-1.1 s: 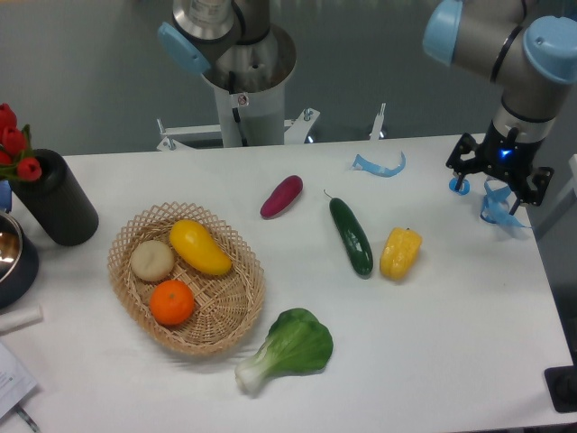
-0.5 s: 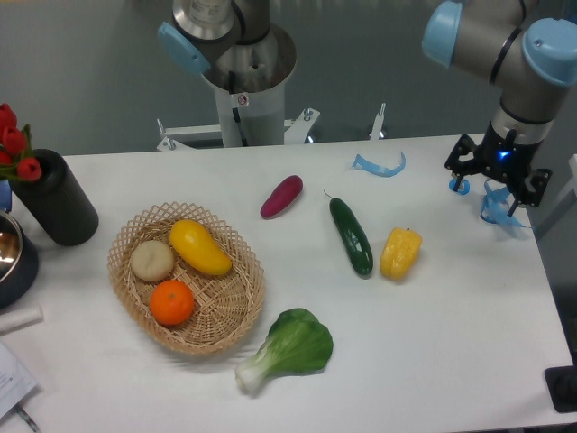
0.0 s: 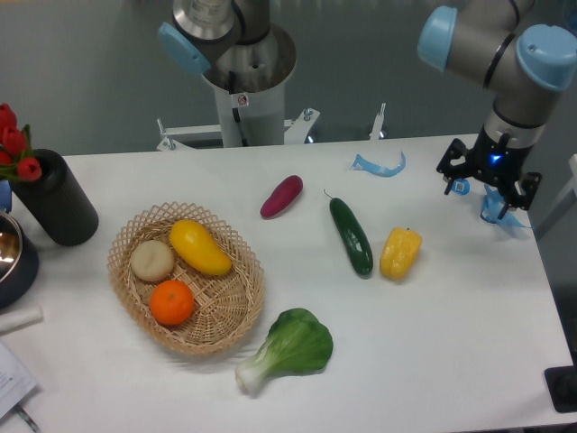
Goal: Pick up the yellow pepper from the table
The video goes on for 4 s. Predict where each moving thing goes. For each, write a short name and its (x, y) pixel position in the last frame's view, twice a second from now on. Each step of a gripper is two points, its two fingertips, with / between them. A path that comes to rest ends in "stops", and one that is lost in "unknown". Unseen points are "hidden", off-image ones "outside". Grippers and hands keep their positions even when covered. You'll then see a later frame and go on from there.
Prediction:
yellow bell pepper: (400, 253) (400, 253) (400, 253) (400, 253) (400, 253) (400, 253) (400, 253) (401, 253) (429, 244)
gripper: (501, 214)/(451, 192) (479, 217)/(432, 195) (470, 225)/(423, 205) (455, 238)/(409, 219) (437, 249)/(393, 230) (425, 253)/(382, 234) (419, 257)/(376, 239) (405, 253)/(391, 247) (436, 245)/(420, 239)

